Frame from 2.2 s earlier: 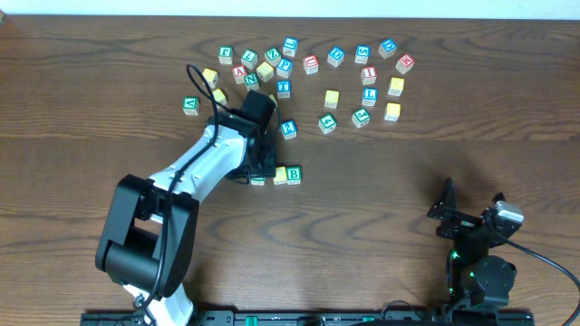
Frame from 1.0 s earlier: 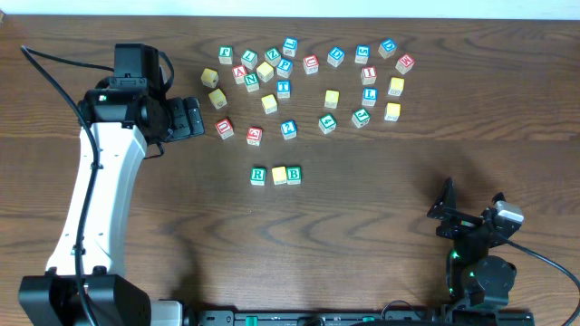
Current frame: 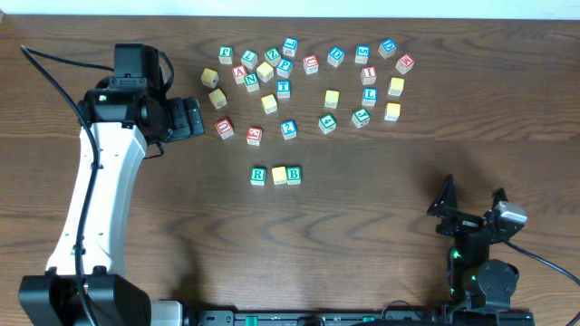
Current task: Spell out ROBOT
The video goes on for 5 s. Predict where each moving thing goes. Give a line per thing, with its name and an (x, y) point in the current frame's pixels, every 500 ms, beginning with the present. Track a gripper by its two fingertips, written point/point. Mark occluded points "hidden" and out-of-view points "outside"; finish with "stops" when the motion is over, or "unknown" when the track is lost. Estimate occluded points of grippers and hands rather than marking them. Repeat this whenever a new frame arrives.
yellow O block: (332, 99) (332, 99) (332, 99) (332, 99) (332, 99) (332, 99) (336, 101) (337, 118) (324, 152) (317, 164) (315, 163)
robot's right gripper: (452, 176)/(498, 189) (449, 109)/(498, 117) (356, 42)/(399, 41) (324, 69)/(356, 70) (320, 86)/(344, 87) (324, 92)/(338, 93) (331, 90)/(338, 90) (328, 130)/(335, 128) (316, 161)/(323, 159) (310, 166)/(318, 165) (308, 173)/(325, 171)

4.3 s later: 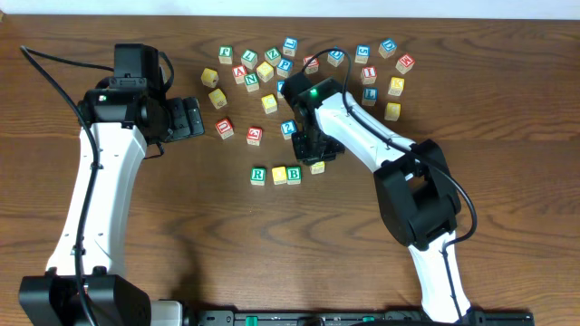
robot's right gripper: (311, 162)/(319, 160) (310, 171)/(320, 169) (299, 157)/(318, 154) (308, 168)/(323, 166) (311, 170)/(321, 168) (314, 165)/(331, 163) (314, 165)/(336, 163) (301, 132)/(325, 128) (268, 75)/(294, 68) (269, 82)/(291, 77) (271, 83)/(291, 80)

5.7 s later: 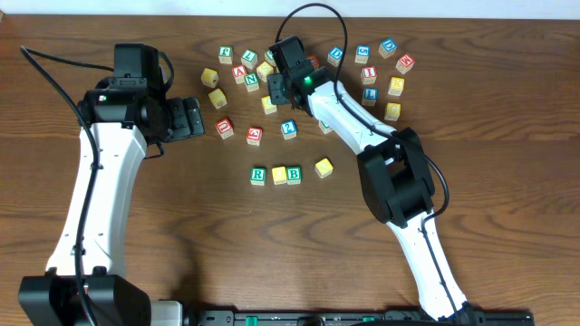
robot's right gripper: (273, 85)/(291, 82) (273, 85)/(292, 82) (274, 82)/(291, 80) (278, 82)/(287, 81) (306, 72)/(314, 71) (353, 129)/(362, 128) (341, 157)/(348, 155) (336, 164)/(357, 159) (338, 147)/(338, 147) (330, 165)/(330, 165) (318, 173)/(318, 173)

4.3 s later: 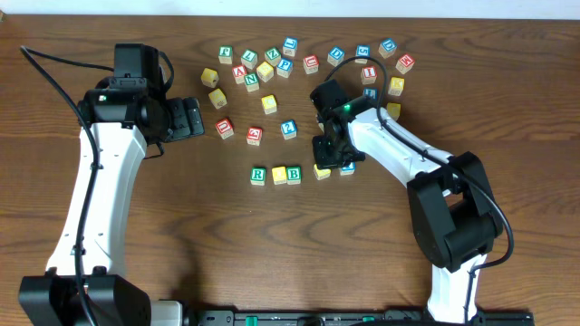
yellow O block: (322, 170) (316, 172) (310, 174) (306, 175) stops
blue T block: (347, 166) (347, 166) (347, 166) (347, 166) (346, 166) (339, 167) (326, 171) (322, 172) (319, 172) hidden hidden
robot's right gripper: (330, 161)/(330, 161) (326, 169)/(326, 169) (315, 173)/(315, 173) (345, 157)/(345, 157) (358, 166)/(359, 166) (351, 166)/(352, 166) (337, 173)/(337, 173) (328, 174)/(329, 174) (320, 154)/(325, 153) (246, 135)/(250, 134) (233, 158)/(237, 157)

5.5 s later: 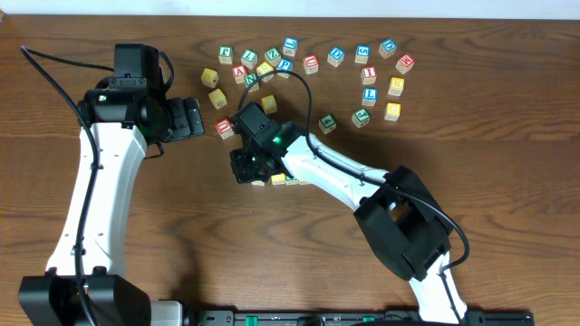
green R block: (258, 177) (268, 177) (284, 173) (289, 171) stops
yellow O block: (278, 176) (282, 176) (297, 173) (303, 172) stops
green B block: (292, 176) (295, 176) (310, 174) (316, 173) stops
yellow O block: (305, 176) (309, 175) (324, 174) (330, 174) stops
robot's right gripper: (239, 173)/(242, 172) (253, 174)/(254, 173) (267, 169)/(269, 169) (272, 162)/(279, 162) (278, 123)/(299, 120) (380, 69)/(434, 70) (394, 65)/(449, 67) (394, 65)/(449, 68) (403, 60)/(457, 65) (422, 59)/(473, 71) (452, 150)/(497, 162)

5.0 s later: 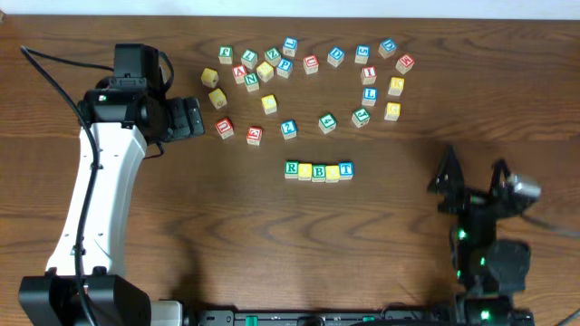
robot's left gripper: (147, 131)/(194, 122) (147, 131)/(194, 122) (147, 131)/(194, 122) (147, 131)/(194, 122) (147, 131)/(194, 122) (145, 131)/(192, 122) (108, 88)/(161, 74) (98, 144)/(153, 129) (119, 183)/(167, 170) (129, 193)/(174, 180) (129, 194)/(174, 180)
robot's right gripper: (452, 150)/(497, 162) (443, 174)/(483, 185) (432, 179)/(471, 189) stops

